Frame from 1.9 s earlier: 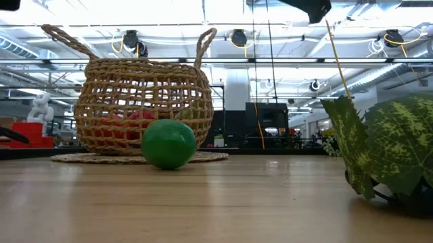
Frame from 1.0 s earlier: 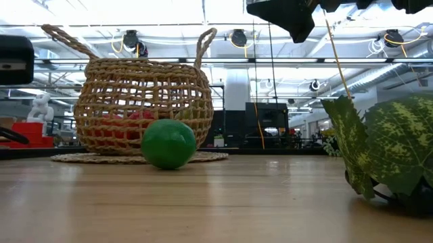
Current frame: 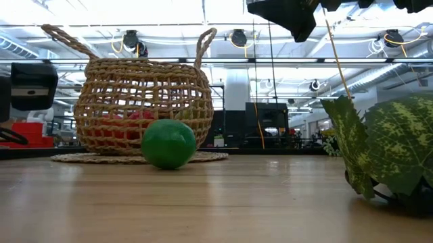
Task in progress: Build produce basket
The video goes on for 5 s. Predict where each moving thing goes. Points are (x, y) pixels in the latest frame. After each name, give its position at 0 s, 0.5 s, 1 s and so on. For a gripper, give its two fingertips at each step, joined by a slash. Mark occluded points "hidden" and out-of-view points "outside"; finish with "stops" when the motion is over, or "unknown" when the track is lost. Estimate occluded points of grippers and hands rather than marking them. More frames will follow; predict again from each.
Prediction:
yellow-green pear: hidden hidden (5, 116) (42, 51) (94, 20) (138, 3) (135, 6) (125, 14) (125, 14) (136, 6) (148, 1)
robot's left gripper: outside outside outside (5, 116)/(4, 116) (84, 48)/(84, 48) (121, 29)/(121, 29) (130, 28)/(130, 28) stops
robot's right gripper: outside/(247, 6) outside outside outside outside outside/(248, 8) outside/(248, 12) stops

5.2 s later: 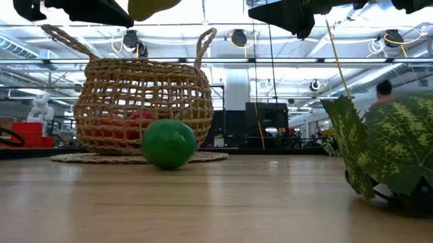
yellow-green pear: (152, 1) (153, 0) (154, 0) (152, 13) (147, 50) (142, 84) (138, 105) (133, 126) stops
robot's left gripper: (132, 24)/(132, 24) (132, 23)/(132, 23) (133, 13)/(133, 12) (126, 15)/(126, 15) (115, 60)/(115, 60) (111, 70)/(110, 70) (131, 52)/(132, 51) (144, 5)/(144, 1) outside outside outside
robot's right gripper: outside/(248, 13) outside/(248, 13) outside/(248, 13) outside/(249, 17) outside/(247, 7) outside/(249, 7) outside outside outside outside/(250, 15) (177, 34)/(195, 66)

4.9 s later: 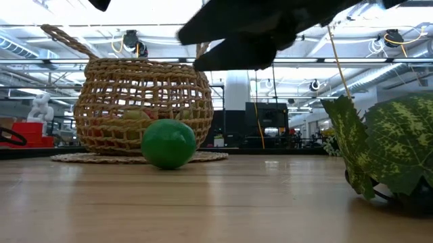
robot's right gripper: (183, 33)/(198, 64) (244, 4)/(245, 57) outside/(394, 46) outside/(414, 44) outside/(424, 88) outside/(423, 93) outside/(424, 102) outside/(408, 103) outside/(412, 135) outside/(412, 150) outside/(413, 149)

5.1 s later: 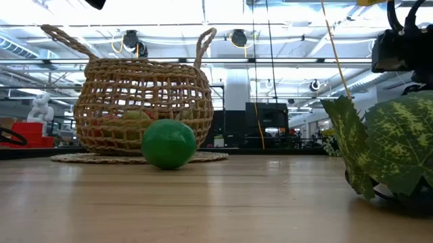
dark green avocado: hidden (363, 34) hidden (335, 0) (336, 0) (336, 0) (336, 0) (335, 0) (335, 0) hidden hidden
robot's right gripper: outside/(412, 149) (369, 31)/(349, 68) outside outside outside outside outside outside outside outside outside

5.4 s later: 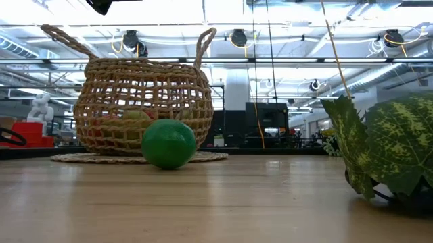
dark green avocado: hidden hidden hidden (168, 20) (169, 50) (161, 76) (152, 102) (151, 107) stops
robot's right gripper: outside outside outside (157, 20)/(170, 28) (166, 51)/(178, 49) (164, 60)/(177, 56) (161, 46)/(175, 44) outside outside outside outside/(319, 35)

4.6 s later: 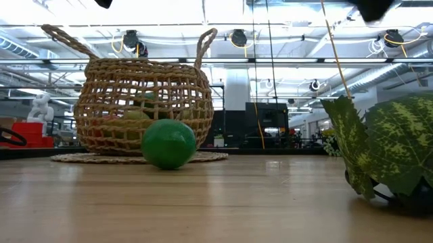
green lime: (168, 144) (168, 144) (168, 144) (168, 144) (176, 143) (182, 136) (181, 108) (173, 31) (169, 7) hidden hidden
robot's left gripper: outside outside (186, 54)/(171, 45) (178, 110)/(148, 124) (189, 126)/(148, 150) (190, 136)/(155, 154) (189, 106)/(162, 119) (175, 37)/(166, 25) (171, 10)/(175, 3) outside outside
robot's right gripper: outside outside/(322, 36) outside/(330, 27) outside/(330, 27) outside/(330, 26) outside/(323, 23) outside/(323, 23) outside/(323, 23) outside/(323, 22) outside/(322, 15) outside/(323, 13)

